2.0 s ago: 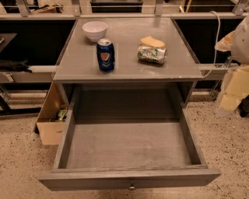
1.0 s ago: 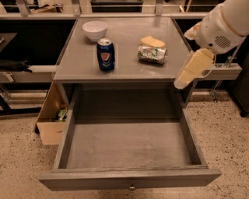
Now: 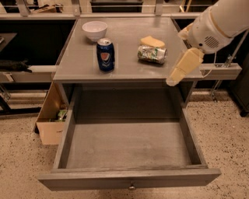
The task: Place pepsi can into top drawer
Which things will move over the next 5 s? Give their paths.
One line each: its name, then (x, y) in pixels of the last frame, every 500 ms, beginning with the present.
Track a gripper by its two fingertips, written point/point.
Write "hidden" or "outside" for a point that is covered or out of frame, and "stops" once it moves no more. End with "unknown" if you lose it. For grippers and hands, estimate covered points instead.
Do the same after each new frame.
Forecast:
blue pepsi can: (105, 55) (105, 55) (105, 55) (105, 55) (105, 55) (105, 55) (105, 55) (108, 55) (116, 56) (117, 67) (124, 84)
robot gripper: (169, 83)/(179, 35) (150, 73)/(163, 30) (133, 66)/(146, 30) (118, 61)/(135, 28) (110, 58)/(124, 31) (104, 56)/(115, 36) (99, 54)/(105, 40) (101, 54)/(107, 39) (109, 54)/(114, 37) (111, 65)/(114, 49) (118, 83)/(120, 67)

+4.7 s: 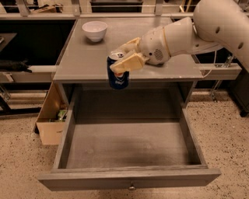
blue pepsi can: (118, 71) (127, 91) (137, 112) (145, 129) (147, 134) (147, 135) (146, 130) (144, 124) stops
robot gripper: (112, 68)/(113, 53) (121, 90)/(124, 74) (131, 113)/(135, 95) (139, 132)/(144, 113) (141, 136)/(146, 118) (141, 136)/(146, 119) (140, 131)/(145, 114) (138, 125)/(144, 110) (138, 125)/(143, 110) (138, 126)/(143, 111) (138, 131)/(146, 108)

